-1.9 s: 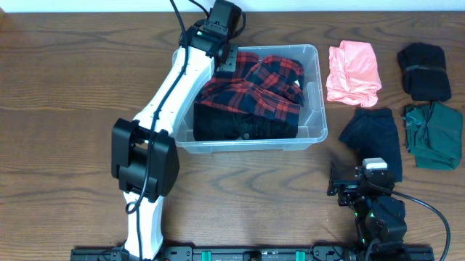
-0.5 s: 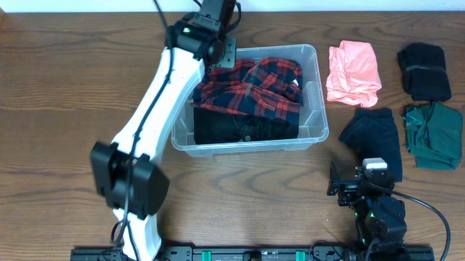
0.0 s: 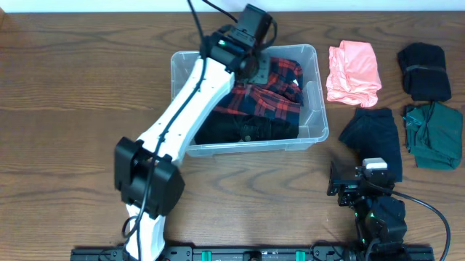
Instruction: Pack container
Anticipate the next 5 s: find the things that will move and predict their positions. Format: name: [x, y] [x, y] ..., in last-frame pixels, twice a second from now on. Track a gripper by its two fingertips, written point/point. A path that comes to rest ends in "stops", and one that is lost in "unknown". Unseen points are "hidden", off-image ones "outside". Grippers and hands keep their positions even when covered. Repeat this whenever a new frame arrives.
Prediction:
robot's left gripper: [250, 73]/[261, 74] [259, 88]/[269, 89] [253, 84]/[267, 85] [178, 76]/[219, 75] [94, 125]/[146, 116] [64, 166]/[116, 147] [73, 162]/[124, 144] [73, 162]/[124, 144] [30, 135]/[81, 103] [15, 94]/[56, 61] [18, 105]/[50, 76]
robot's right gripper: [334, 162]/[373, 161] [334, 162]/[373, 161] [334, 162]/[373, 161] [334, 162]/[373, 161] [334, 162]/[373, 161] [334, 162]/[373, 161] [334, 162]/[373, 161] [337, 161]/[377, 160] [343, 149]/[385, 149] [339, 152]/[381, 152] [334, 154]/[375, 151]

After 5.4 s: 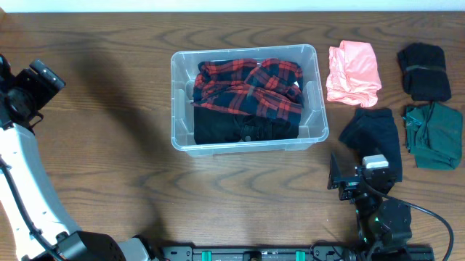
pink folded garment: [354, 74] [354, 74] [354, 74] [354, 74] [354, 74] [354, 74] [354, 74] [352, 74] [342, 76] [357, 77] [364, 43]
robot's right gripper: [334, 154]/[374, 150] [334, 153]/[373, 152] [351, 130]/[396, 132] [356, 77]/[403, 75] [392, 57]/[425, 64] [372, 66]/[396, 70] [364, 74]/[387, 78] [352, 67]/[374, 70] [353, 72]/[355, 72] [370, 66]/[370, 66] [378, 27]/[379, 27]

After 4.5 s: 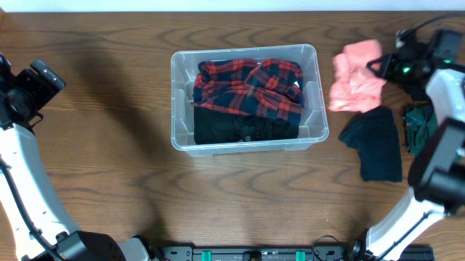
pink folded garment: [357, 77] [365, 41] [279, 32] [226, 47] [197, 57] [187, 64] [203, 86] [209, 90] stops
robot's right gripper: [373, 62]/[374, 63] [375, 26]/[376, 26] [284, 11]/[285, 11] [217, 32]/[217, 32] [205, 48]/[205, 48] [192, 52]/[192, 52] [202, 60]/[216, 69] [216, 65]/[245, 70] [228, 61]/[234, 58] [221, 84]/[222, 83] [218, 76]/[237, 66]

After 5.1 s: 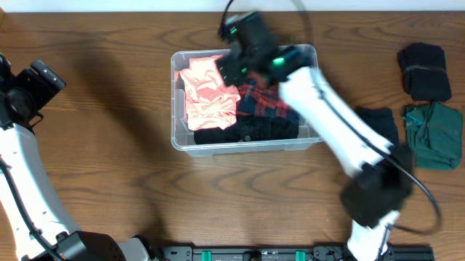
black folded garment with tape band: [424, 72] [424, 72] [424, 72] [424, 72] [424, 72] [424, 72] [417, 69] [410, 68] [381, 60] [337, 44] [292, 29]
robot's right gripper: [222, 65]/[247, 54] [348, 28]/[384, 31] [435, 61]/[463, 79] [455, 78]/outside [440, 81]/[460, 93] [437, 77]/[454, 87] [430, 72]/[440, 79] [425, 75]/[428, 76] [415, 60]/[417, 61] [391, 16]/[394, 16] [311, 28]/[314, 29]

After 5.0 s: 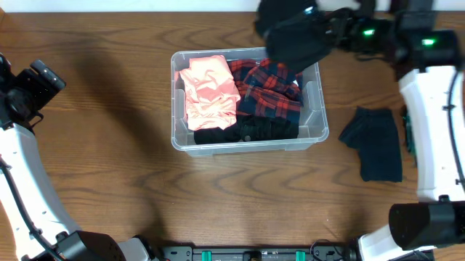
black folded garment with tape band: [292, 29] [267, 52] [256, 70] [258, 71] [259, 71] [259, 71] [260, 74] [261, 74] [261, 74] stops
robot's right gripper: [311, 28]/[314, 29] [286, 49]/[288, 47] [269, 63]/[270, 61] [269, 65]/[284, 51] [270, 37]/[272, 36] [240, 54]/[240, 54] [245, 67]/[245, 67] [245, 71]/[245, 71] [270, 64]/[271, 64] [270, 75]/[270, 75] [293, 57]/[293, 57]

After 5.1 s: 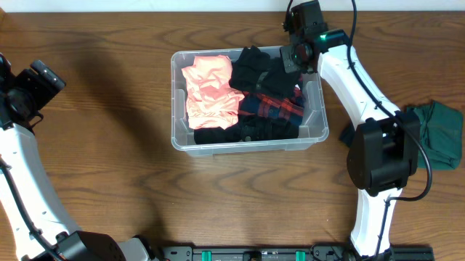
robot's right gripper: [294, 59]/[294, 59] [285, 58]/[299, 55] [264, 87]/[264, 87] [277, 89]/[277, 89] [292, 76]/[292, 76] [280, 70]/[285, 67] [268, 70]/[273, 68] [266, 74]/[271, 72] [286, 71]/[324, 62] [411, 85]/[453, 102] outside

